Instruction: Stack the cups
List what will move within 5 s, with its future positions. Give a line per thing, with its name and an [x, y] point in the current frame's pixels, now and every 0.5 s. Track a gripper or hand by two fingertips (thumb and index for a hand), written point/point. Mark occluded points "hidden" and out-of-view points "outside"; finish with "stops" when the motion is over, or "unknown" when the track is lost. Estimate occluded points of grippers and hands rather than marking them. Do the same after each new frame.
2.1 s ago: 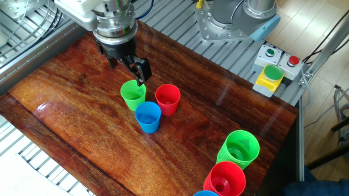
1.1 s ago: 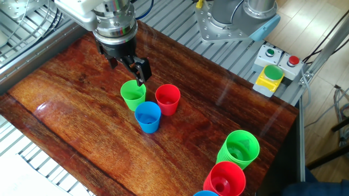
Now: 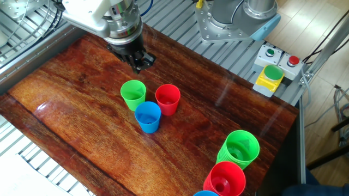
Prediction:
gripper: [138, 69]/[138, 69] [138, 68]/[138, 68] [138, 68]/[137, 68] [137, 68]/[137, 68] [137, 68]/[136, 68] [138, 74]/[135, 73] [138, 77]/[134, 76] [139, 80]/[136, 79] [138, 87]/[132, 85] [145, 89]/[133, 87] [143, 94]/[128, 92]

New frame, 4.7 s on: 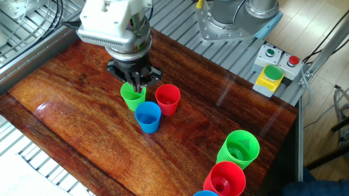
blue plastic cup: [148, 117] [148, 117] [148, 117] [148, 117] [148, 117] [148, 117] [148, 118] [149, 118] [151, 115] [153, 105] [150, 93]
red plastic cup: [168, 100] [168, 100] [168, 100] [168, 100] [168, 100] [168, 100] hidden hidden [142, 77] stops
green plastic cup: [134, 95] [134, 95] [134, 95] [134, 95] [134, 95] [134, 95] [134, 95] [134, 95] [146, 94] [165, 96] [172, 97]
human hand: outside outside outside outside [239, 113]/[234, 102] [195, 107]/[185, 91] [169, 94]/[160, 81] [151, 79]/[145, 71] [155, 92]/[150, 83] [176, 98]/[169, 88] [197, 105]/[189, 97]
gripper: [147, 92]/[131, 90] [143, 94]/[127, 93] [143, 100]/[129, 99] [145, 106]/[131, 105] [143, 111]/[131, 112] [142, 114]/[130, 115] [141, 115]/[130, 116] [139, 117]/[138, 117] [140, 113]/[139, 113] [141, 101]/[140, 101] [142, 87]/[142, 87]

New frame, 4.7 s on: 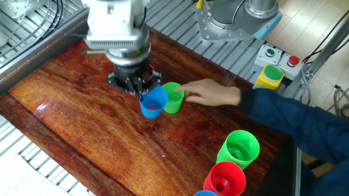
blue plastic cup: [153, 101] [148, 87] [142, 73] [139, 63] [140, 60] [141, 59] [145, 61] [146, 65] [144, 70] [142, 74] [142, 74]
human hand: [186, 100]/[177, 90] [204, 109]/[197, 103] [222, 118]/[217, 115] [232, 124]/[228, 123] stops
gripper: [141, 98]/[141, 98] [141, 84]/[141, 84] [131, 69]/[131, 69] [124, 57]/[124, 57] [126, 55]/[125, 55] [130, 55]/[129, 55] [135, 57]/[135, 57] [136, 60]/[136, 60] [136, 61]/[132, 62] [136, 62]/[131, 63] [146, 67]/[138, 69]

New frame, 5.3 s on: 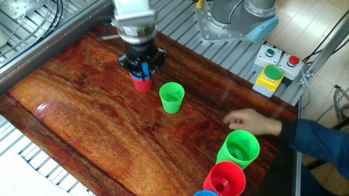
green plastic cup: [172, 97] [165, 100] [152, 103] [141, 105] [140, 105] [140, 105] [139, 105] [137, 104] [135, 104] [133, 101] [129, 85]
human hand: [230, 126]/[224, 121] [190, 119]/[191, 104] [160, 116]/[163, 96] [169, 114]/[168, 104] [190, 115]/[190, 112] [204, 121]/[207, 116] [204, 120]/[207, 115] [203, 120]/[206, 115] [203, 120]/[206, 115] [201, 116]/[202, 111] [169, 103]/[172, 82]
gripper: [151, 75]/[143, 77] [160, 87]/[151, 88] [164, 94]/[155, 95] [163, 96]/[155, 97] [155, 97]/[146, 99] [157, 101]/[147, 102] [155, 103]/[147, 104] [153, 103]/[144, 104] [149, 101]/[143, 102] [146, 100]/[146, 100] [142, 87]/[142, 87]

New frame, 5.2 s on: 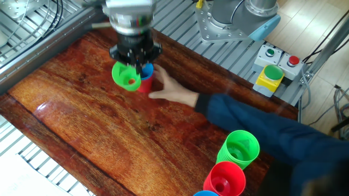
blue plastic cup: [142, 74] [138, 85] [135, 100] stops
red plastic cup: [142, 77] [139, 88] [135, 103] stops
green plastic cup: [127, 76] [127, 66] [126, 69] [122, 87] [124, 89] [128, 88] [130, 88] [132, 92] [133, 94] [134, 96] [135, 97]
human hand: [149, 96]/[154, 65] [141, 102]/[148, 76] [153, 118]/[157, 96] [218, 126]/[220, 121] [224, 133]/[228, 129] stops
gripper: [140, 71]/[139, 71] [141, 57]/[140, 57] [140, 65]/[140, 65] [137, 82]/[137, 82] [139, 85]/[139, 85] [142, 83]/[142, 83] [143, 82]/[143, 82] [147, 82]/[143, 82] [150, 83]/[141, 83] [146, 83]/[146, 83] [148, 73]/[147, 73]

